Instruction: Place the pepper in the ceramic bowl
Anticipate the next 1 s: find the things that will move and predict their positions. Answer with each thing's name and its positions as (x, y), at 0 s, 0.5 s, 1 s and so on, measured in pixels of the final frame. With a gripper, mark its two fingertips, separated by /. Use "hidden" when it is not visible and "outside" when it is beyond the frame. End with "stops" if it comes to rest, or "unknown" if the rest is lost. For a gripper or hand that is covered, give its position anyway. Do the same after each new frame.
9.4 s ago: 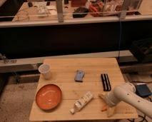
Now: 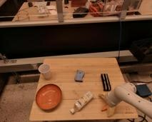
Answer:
small orange-red pepper: (105, 109) (104, 106) (102, 104)
robot's right gripper: (106, 113)/(99, 97) (104, 108)/(101, 101) (103, 105)/(102, 104)

